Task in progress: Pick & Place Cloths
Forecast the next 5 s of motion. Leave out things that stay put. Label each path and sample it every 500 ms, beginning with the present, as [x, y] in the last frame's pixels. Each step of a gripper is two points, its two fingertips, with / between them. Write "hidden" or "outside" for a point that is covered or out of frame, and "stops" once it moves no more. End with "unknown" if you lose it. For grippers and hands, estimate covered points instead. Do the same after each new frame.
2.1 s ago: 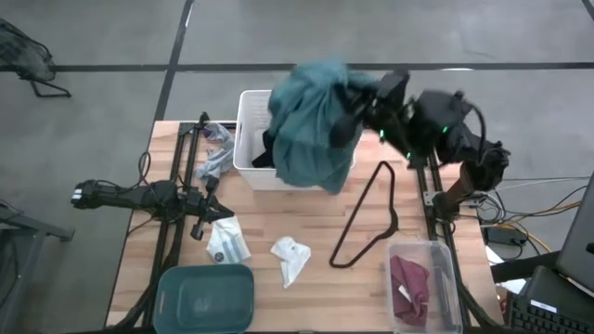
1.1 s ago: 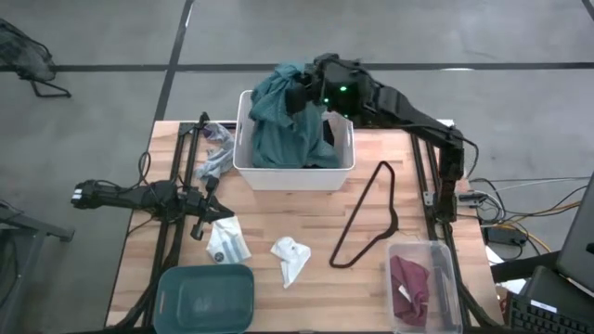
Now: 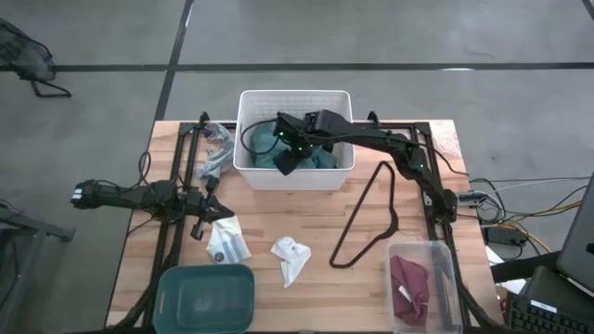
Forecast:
robot's right gripper: [288, 160]/[298, 152] [306, 142]/[315, 135] [316, 159]/[316, 159] [353, 175]/[353, 175] [371, 182]/[371, 182] [381, 192]/[381, 192] [383, 195]/[383, 195] [377, 193]/[377, 193] stops

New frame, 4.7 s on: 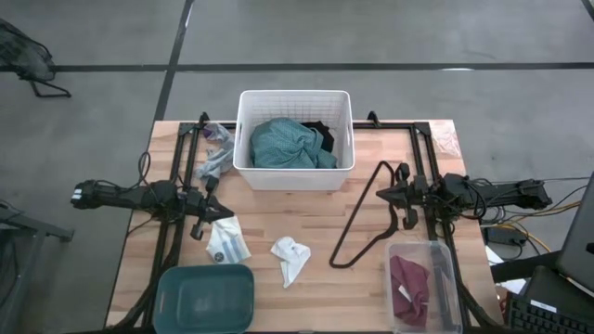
plain white sock: [291, 259] [291, 259] [291, 259] [291, 259] [291, 259] [291, 259] [291, 259] [291, 259] [291, 259] [291, 259] [272, 257]
robot's left gripper: [234, 214]/[233, 216] [234, 214]/[233, 216] [234, 214]/[233, 216] [217, 181]/[216, 182] [254, 195]/[254, 196] [287, 201]/[287, 202] [307, 216]/[307, 223] [299, 233]/[299, 249] [292, 240]/[293, 256] [296, 246]/[296, 248] [282, 240]/[282, 241]

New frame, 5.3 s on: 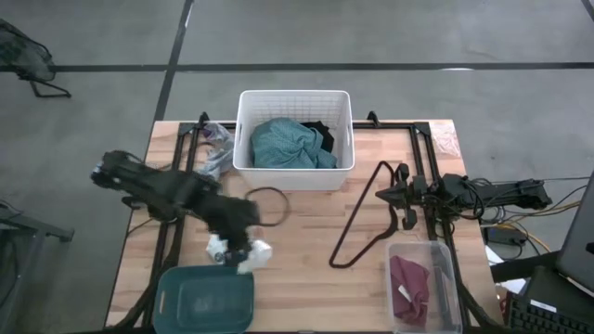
plain white sock: [252, 255] [232, 274] [225, 288] [222, 297] stops
white striped sock: [227, 241] [227, 241] [227, 241] [227, 241] [227, 241] [227, 241] [227, 242] [228, 243] [230, 245] [225, 249] [218, 259]
robot's left gripper: [251, 246]/[251, 247] [217, 273]/[217, 274] [213, 284]/[215, 287] [214, 280]/[221, 288] [233, 234]/[239, 243] [230, 221]/[237, 231] [232, 230]/[237, 240] [234, 233]/[238, 242] [241, 237]/[242, 238] [235, 227]/[235, 228] [222, 241]/[222, 242]

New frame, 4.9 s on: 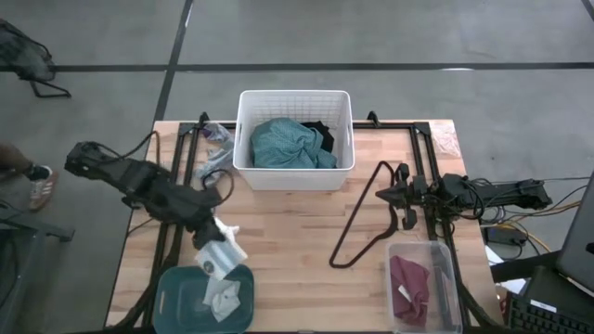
white striped sock: [221, 252] [209, 285] [211, 296] [216, 295] [222, 300] [227, 305] stops
robot's left gripper: [225, 236]/[225, 237] [216, 267]/[217, 268] [216, 280]/[217, 282] [213, 275]/[218, 280] [222, 276]/[227, 282] [227, 207]/[233, 213] [202, 151]/[210, 154] [195, 121]/[205, 123] [201, 110]/[210, 110] [213, 113]/[221, 112] [209, 116]/[217, 112]

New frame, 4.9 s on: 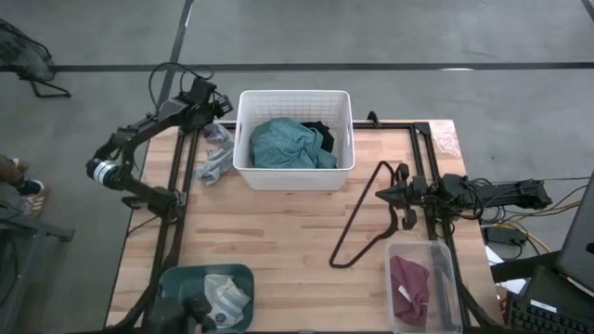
grey sock with purple patch: [219, 135] [219, 135] [219, 137] [215, 133] [212, 128] [215, 124] [224, 130] [238, 141] [239, 189] [224, 261] [221, 277]
robot's left gripper: [210, 114]/[217, 111] [212, 126]/[219, 124] [214, 129]/[220, 128] [214, 126]/[214, 126] [206, 117]/[206, 117] [206, 116]/[206, 116] [219, 121]/[219, 121] [232, 133]/[232, 133] [237, 184]/[237, 184] [226, 254]/[226, 254] [222, 288]/[222, 288]

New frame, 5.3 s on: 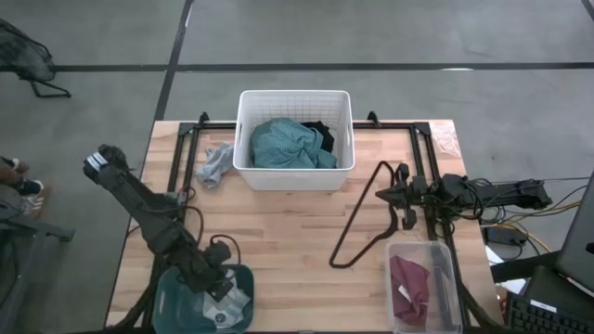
plain grey sock: [214, 165] [214, 165] [214, 165] [214, 165] [214, 165] [215, 165] [217, 164] [219, 166] [229, 173] [254, 184] [278, 195]
robot's left gripper: [222, 289]/[223, 291] [216, 281]/[223, 288] [216, 238]/[223, 246] [205, 184]/[216, 187] [207, 177]/[217, 181] [205, 176]/[214, 181] [211, 178]/[219, 184] [212, 183]/[213, 184] [226, 193]/[226, 193] [241, 191]/[241, 191] [266, 188]/[266, 188]

